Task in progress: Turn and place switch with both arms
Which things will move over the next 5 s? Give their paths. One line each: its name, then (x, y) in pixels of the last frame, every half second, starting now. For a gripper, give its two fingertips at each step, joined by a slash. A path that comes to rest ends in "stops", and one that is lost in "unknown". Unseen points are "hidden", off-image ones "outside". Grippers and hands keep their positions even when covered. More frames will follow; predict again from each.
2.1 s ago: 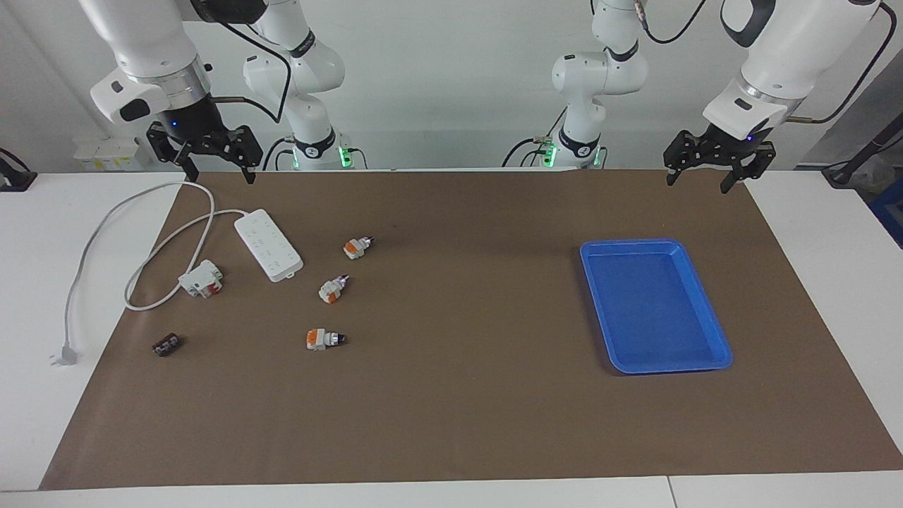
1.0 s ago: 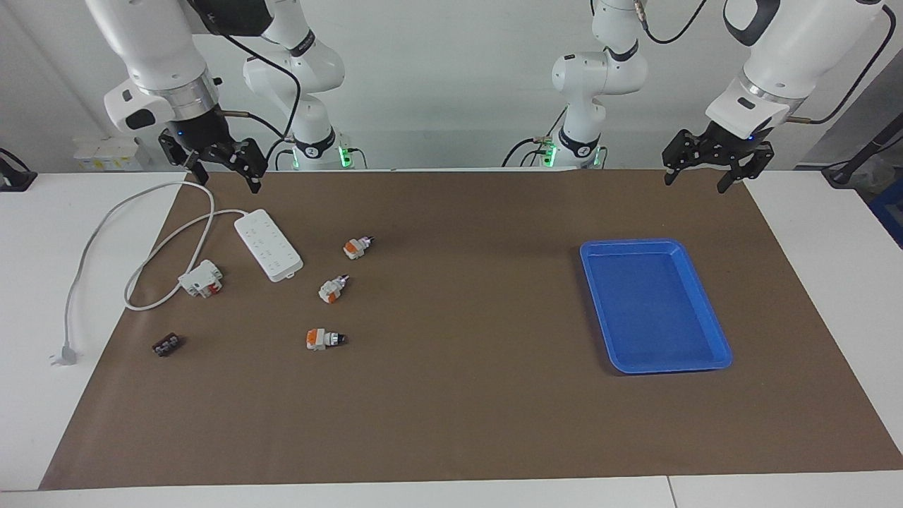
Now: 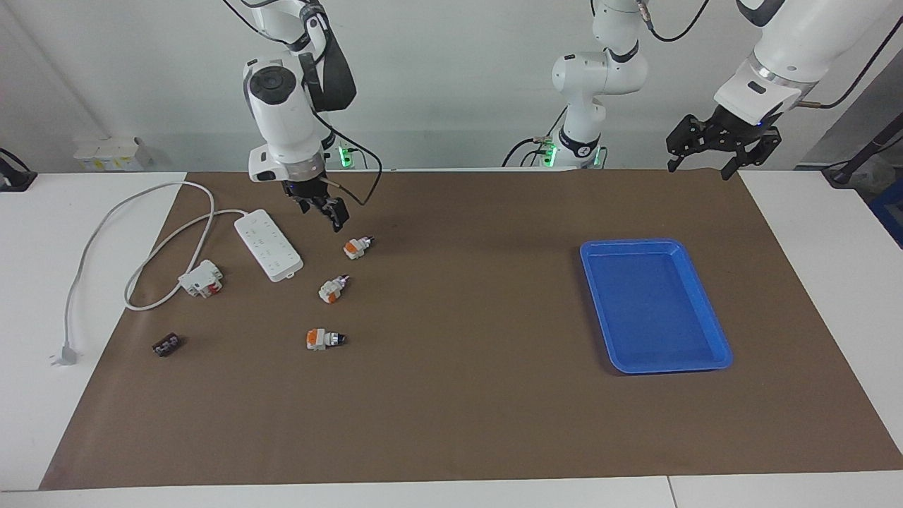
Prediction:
white and orange rotary switch: (357, 247) (357, 247) (356, 247) (358, 243) (381, 222) (419, 190) (437, 187) (448, 186) stops
robot's left gripper: (672, 166)/(722, 170) (666, 166)/(715, 169) (669, 169)/(719, 173) (674, 169)/(724, 172) (670, 170)/(720, 173) (650, 173)/(698, 181) (604, 168)/(639, 188) (543, 157)/(565, 187) (495, 159)/(512, 189) (472, 166)/(483, 185) (469, 169)/(477, 183)
robot's right gripper: (329, 215)/(357, 232) (342, 230)/(365, 248) (350, 240)/(367, 254) (352, 245)/(360, 255) (376, 221)/(382, 233) (420, 181)/(423, 196) (440, 181)/(441, 197) (451, 179)/(452, 195) stops

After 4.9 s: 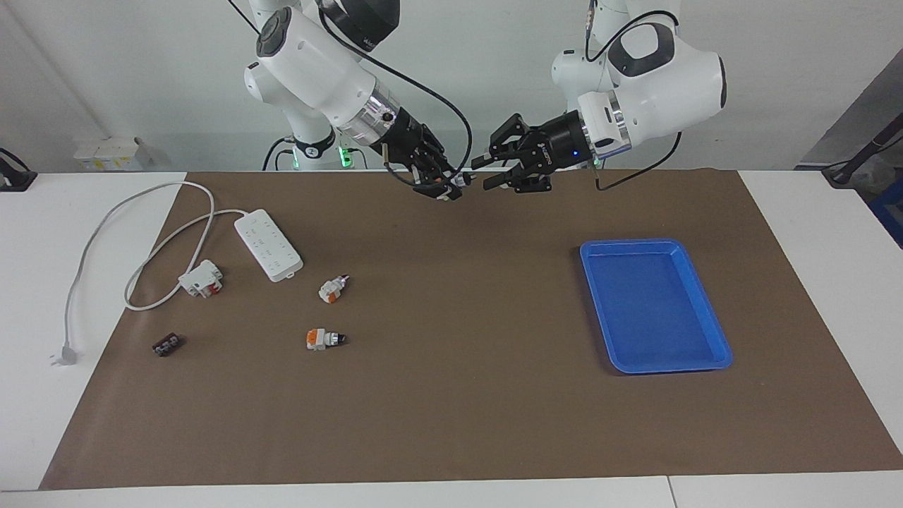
white and orange rotary switch: (454, 188) (450, 189) (450, 188) (450, 182) (449, 180) (450, 179) (450, 179) (452, 179) (457, 179) (467, 183) (518, 207)
robot's left gripper: (469, 169)/(478, 183) (461, 175)/(469, 187) (465, 180)/(467, 183) (466, 174)/(468, 175) (467, 173)/(468, 171) (467, 172)/(468, 169) (468, 172)/(468, 168) (470, 172)/(470, 169) (472, 165)/(472, 161) (484, 175)/(484, 172) (531, 201)/(533, 199)
robot's right gripper: (456, 181)/(457, 197) (454, 182)/(456, 198) (454, 181)/(456, 197) (454, 174)/(456, 190) (454, 172)/(455, 188) (454, 172)/(455, 187) (454, 171)/(456, 187) (456, 172)/(458, 188) (444, 165)/(451, 195) (378, 166)/(396, 194) (317, 190)/(353, 204)

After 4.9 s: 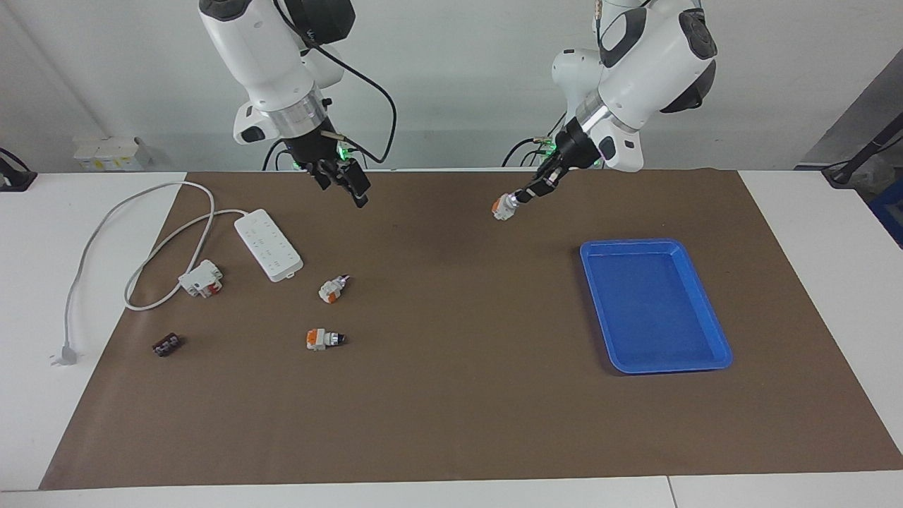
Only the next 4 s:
white and orange rotary switch: (508, 205) (589, 221) (620, 240) (633, 274) (632, 275) (630, 276) stops
robot's left gripper: (521, 199)/(522, 196) (601, 215)/(603, 214) (641, 244)/(644, 242) (639, 268)/(643, 267) (629, 266)/(633, 266) (624, 265)/(645, 266) (633, 258)/(676, 261) (638, 213)/(688, 219) (653, 176)/(705, 183)
robot's right gripper: (329, 187)/(363, 204) (238, 188)/(282, 195) (219, 181)/(268, 186) stops

